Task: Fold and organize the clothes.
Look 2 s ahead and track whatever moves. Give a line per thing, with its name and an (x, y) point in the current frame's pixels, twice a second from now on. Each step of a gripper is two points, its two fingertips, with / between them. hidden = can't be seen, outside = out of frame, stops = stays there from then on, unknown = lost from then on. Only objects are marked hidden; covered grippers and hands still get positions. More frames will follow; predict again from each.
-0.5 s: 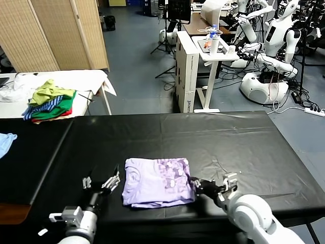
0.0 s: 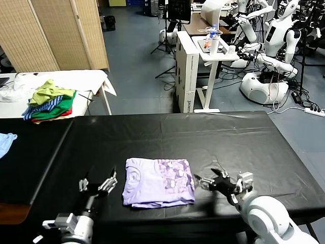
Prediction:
robot's left gripper: (96, 166)/(118, 164) (89, 176)/(112, 174) (90, 189)/(114, 188) (89, 193)/(114, 191) (87, 193)/(112, 192)
robot's right gripper: (208, 170)/(191, 175) (221, 165)/(202, 172) (240, 179)/(217, 186) (245, 195)/(222, 200) (250, 201)/(226, 206)

